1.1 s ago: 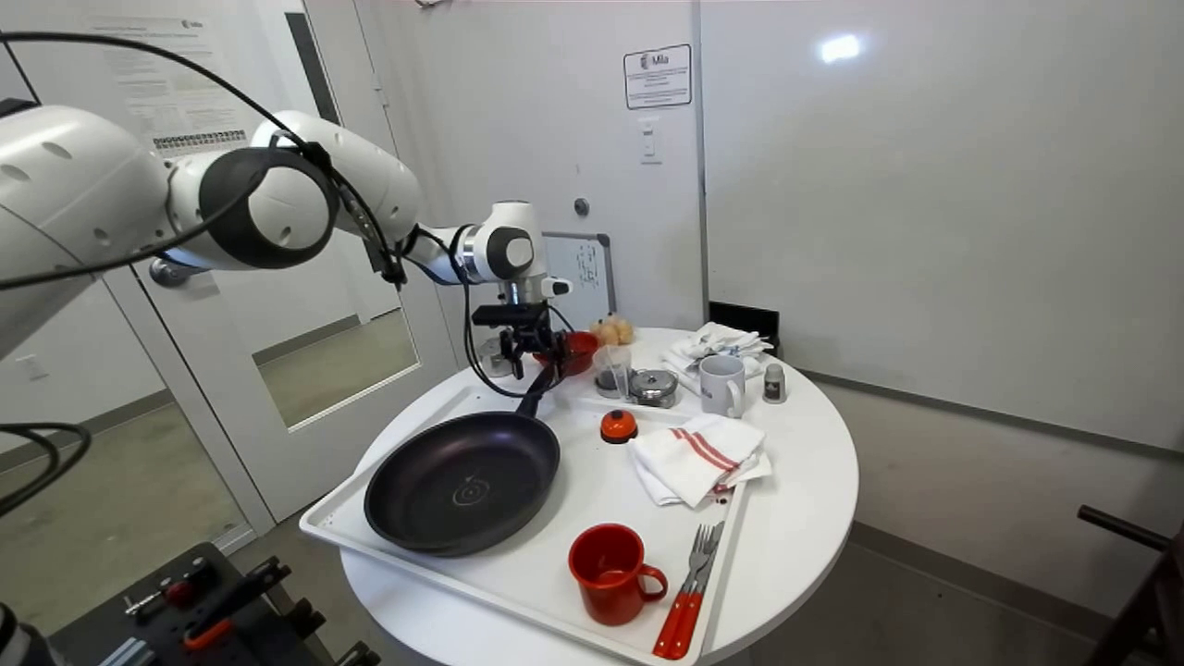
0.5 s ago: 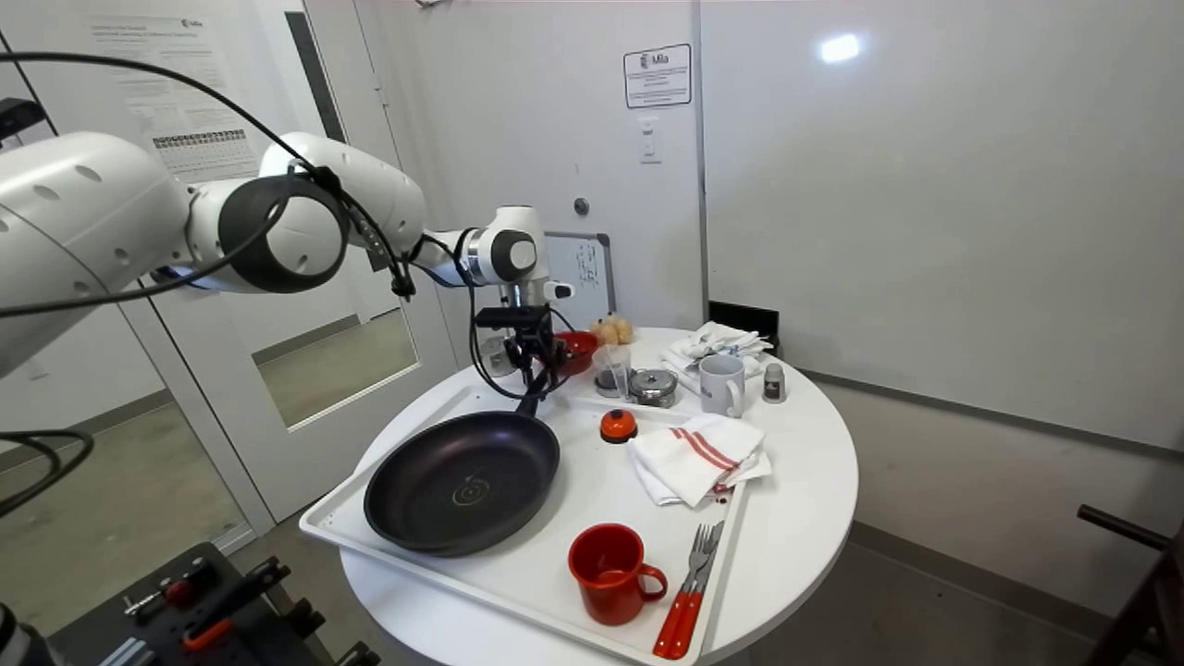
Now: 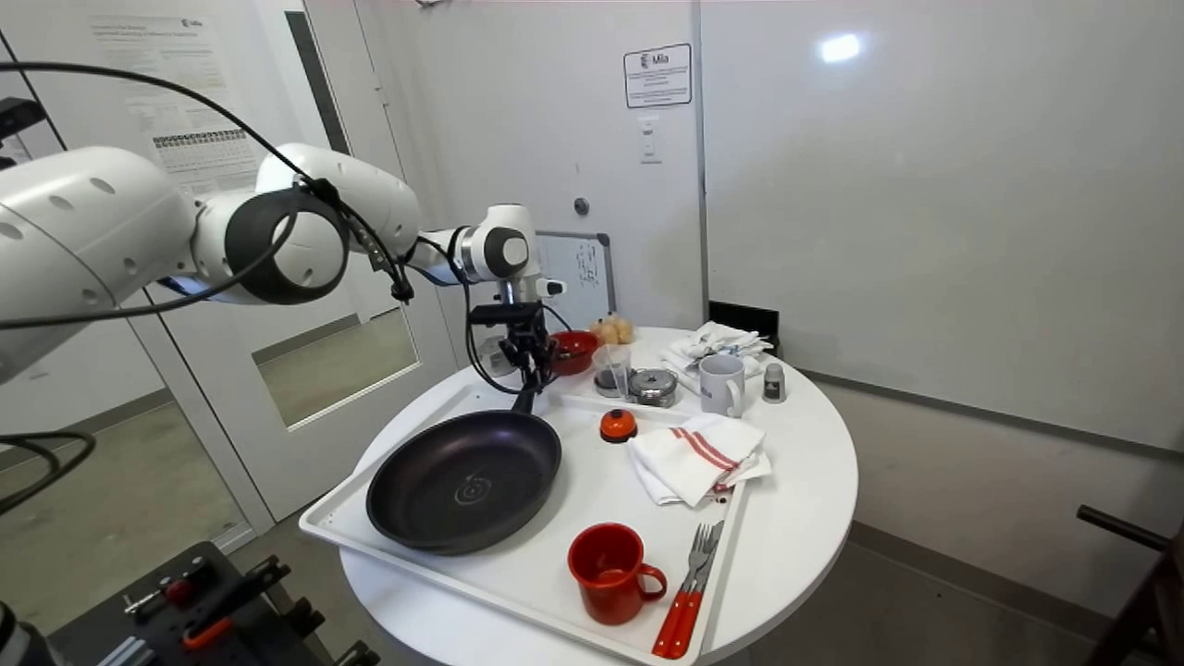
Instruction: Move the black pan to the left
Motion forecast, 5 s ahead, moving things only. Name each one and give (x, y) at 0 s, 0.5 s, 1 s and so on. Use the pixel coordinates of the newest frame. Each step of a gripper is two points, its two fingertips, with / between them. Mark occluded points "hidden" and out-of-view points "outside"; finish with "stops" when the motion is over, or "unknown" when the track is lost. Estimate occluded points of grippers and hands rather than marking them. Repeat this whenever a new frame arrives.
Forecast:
black frying pan: (464, 474) (459, 470) (455, 467) (450, 463) stops
gripper: (544, 388)/(532, 388) (526, 385)/(515, 386) (515, 382)/(503, 383) (500, 379)/(488, 381) (495, 377)/(483, 380) (488, 367)/(476, 370) (486, 365)/(474, 368) (485, 365)/(474, 368) (485, 367)/(474, 370) (476, 379)/(464, 382) (475, 378)/(458, 383)

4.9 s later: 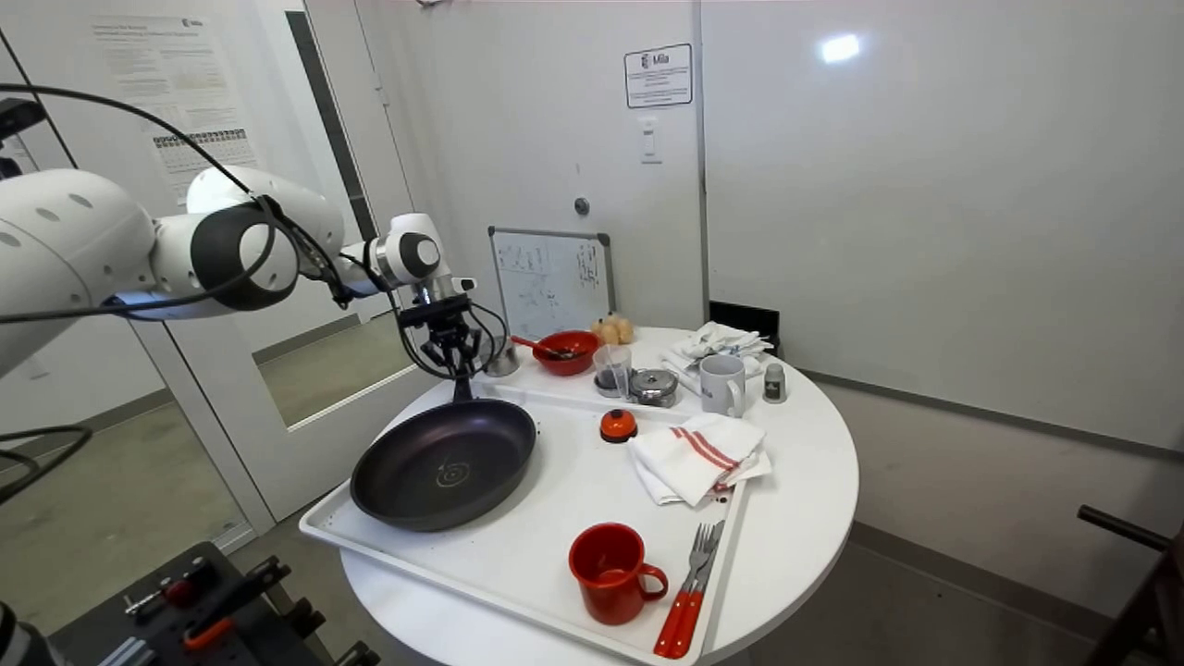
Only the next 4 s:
gripper: (473, 379)/(461, 382) (482, 375)/(451, 386) (487, 365)/(450, 379) (492, 329)/(455, 344) (538, 304)/(501, 318) (571, 318)/(533, 324) (574, 339)/(536, 338) (570, 403)/(532, 391) (543, 456)/(508, 434)

